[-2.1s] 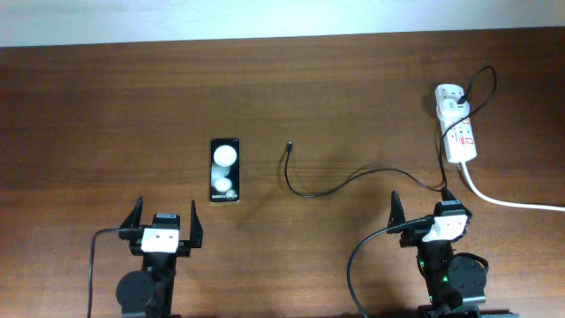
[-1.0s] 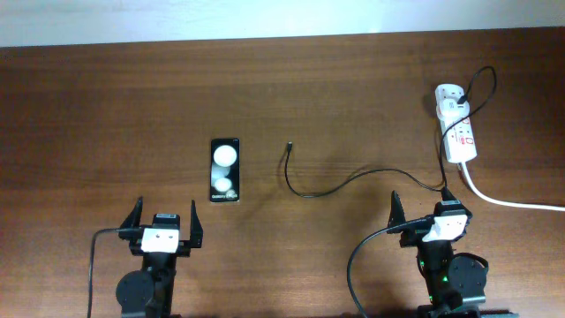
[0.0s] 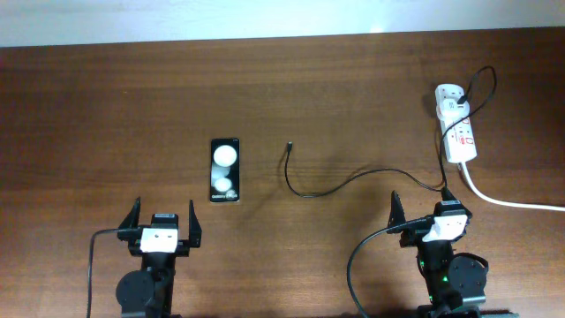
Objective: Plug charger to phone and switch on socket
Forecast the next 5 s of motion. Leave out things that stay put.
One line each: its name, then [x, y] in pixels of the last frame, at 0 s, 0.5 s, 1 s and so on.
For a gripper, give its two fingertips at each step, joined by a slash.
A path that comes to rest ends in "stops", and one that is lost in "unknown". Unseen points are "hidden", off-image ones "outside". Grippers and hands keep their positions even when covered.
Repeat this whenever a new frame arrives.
robot's left gripper: [138, 202]/[188, 202] [146, 196]/[196, 201] [144, 182]/[195, 189] [150, 144]/[201, 156] [167, 121]/[211, 132] [187, 121]/[228, 130] [183, 130]/[223, 130] [196, 158]/[235, 155] [204, 168]/[243, 165] [204, 169]/[242, 165] [206, 175]/[240, 170]

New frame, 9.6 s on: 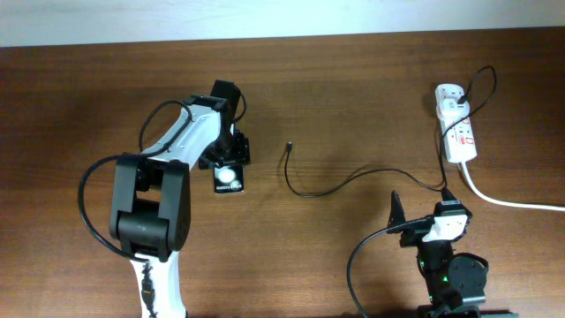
black smartphone: [228, 162] [228, 154] [229, 148] [229, 148] [230, 148] [234, 148] [240, 149] [242, 149] [239, 148] [234, 147] [233, 146]
robot's left gripper: [213, 166]/[240, 162] [212, 167]/[240, 163] [214, 150]/[241, 147] [215, 151]/[243, 147] [216, 151]/[244, 146] [217, 151]/[245, 146] [230, 153]/[256, 147] [233, 155]/[259, 146] [234, 157]/[259, 144] [230, 163]/[249, 142] [233, 164]/[250, 140]

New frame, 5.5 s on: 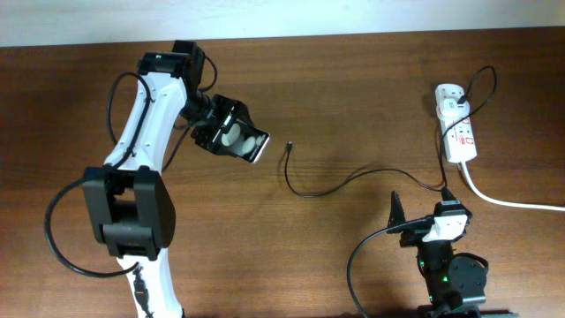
black smartphone: [235, 137] [242, 135] [249, 133] [249, 133] [249, 133] [249, 133] [249, 133] [249, 133] [249, 133] [248, 135] [247, 138]
robot's left gripper: [236, 153]/[250, 126] [245, 151]/[258, 123] [252, 149]/[264, 120] [252, 149]/[264, 120] [252, 149]/[264, 120] [251, 149]/[263, 120] [251, 149]/[263, 120] [251, 149]/[263, 120] [251, 149]/[263, 120] [250, 150]/[262, 121] [243, 152]/[255, 124]
robot's right gripper: [395, 192]/[442, 188] [395, 192]/[442, 188] [395, 192]/[442, 188] [395, 192]/[442, 188] [395, 192]/[442, 188] [395, 192]/[442, 188] [395, 192]/[442, 188] [395, 191]/[442, 187] [382, 194]/[421, 186] [373, 168]/[411, 166] [355, 147]/[390, 148]

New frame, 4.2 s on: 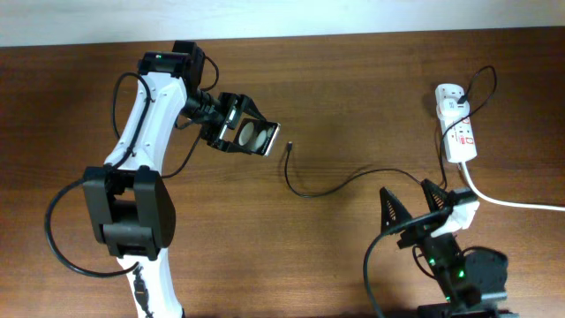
black smartphone: [249, 133] [248, 136] [247, 140] [250, 142] stops
robot's left gripper: [251, 150]/[262, 121] [249, 150]/[261, 121] [239, 153]/[252, 126] [246, 158]/[260, 131] stops
robot's right gripper: [383, 188]/[423, 181] [368, 156]/[406, 158] [344, 149]/[376, 150] [305, 147]/[335, 154] [277, 142]/[304, 154] [262, 144]/[284, 156] [258, 143]/[275, 152] [260, 139]/[272, 146] [254, 143]/[263, 148] stops

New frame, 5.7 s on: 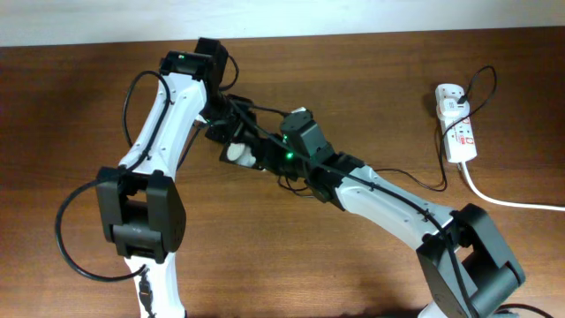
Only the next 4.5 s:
black smartphone: [251, 156] [292, 145] [334, 135] [361, 126] [367, 120] [354, 114] [341, 104] [337, 103] [335, 101] [335, 98]
robot's left gripper: [252, 144]/[256, 137] [251, 148]/[259, 134] [264, 128]/[277, 115] [273, 124]/[291, 108] [282, 115]/[298, 100] [287, 108]/[301, 91] [292, 97]/[304, 80] [299, 91]/[310, 75] [308, 83]/[318, 70] [316, 85]/[325, 73]
robot's right gripper: [255, 150]/[256, 150] [285, 136]/[286, 136] [342, 126]/[343, 126] [379, 138]/[380, 138] [381, 130]/[381, 130] [362, 119]/[362, 119] [349, 113]/[349, 113] [347, 110]/[347, 110] [344, 111]/[344, 111] [340, 104]/[340, 104]

